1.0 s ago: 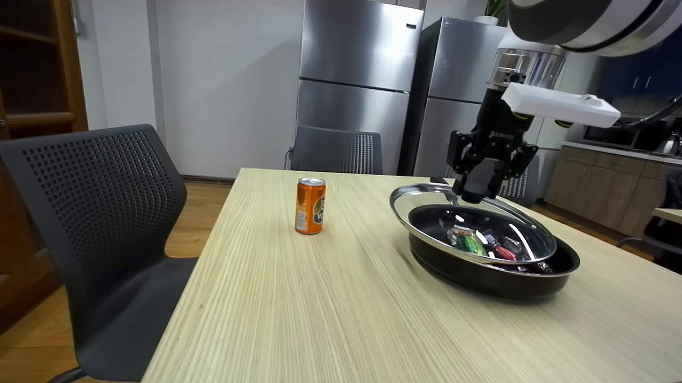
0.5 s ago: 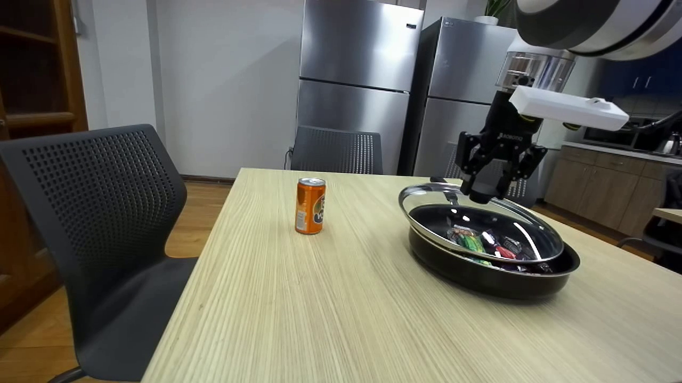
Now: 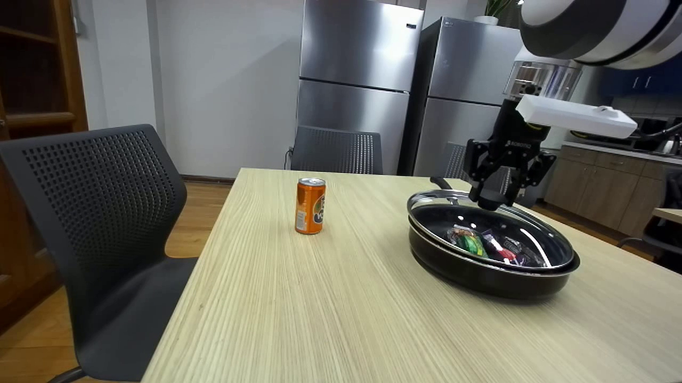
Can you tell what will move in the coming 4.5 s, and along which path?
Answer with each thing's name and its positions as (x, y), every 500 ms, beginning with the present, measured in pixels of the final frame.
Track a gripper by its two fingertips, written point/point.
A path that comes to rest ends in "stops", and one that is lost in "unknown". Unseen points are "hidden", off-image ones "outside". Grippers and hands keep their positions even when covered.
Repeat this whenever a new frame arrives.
gripper: (504, 204)/(474, 201) (506, 207)/(476, 204) (507, 209)/(477, 205) (515, 201)/(472, 196) (528, 187)/(483, 182) (540, 166)/(494, 162) stops

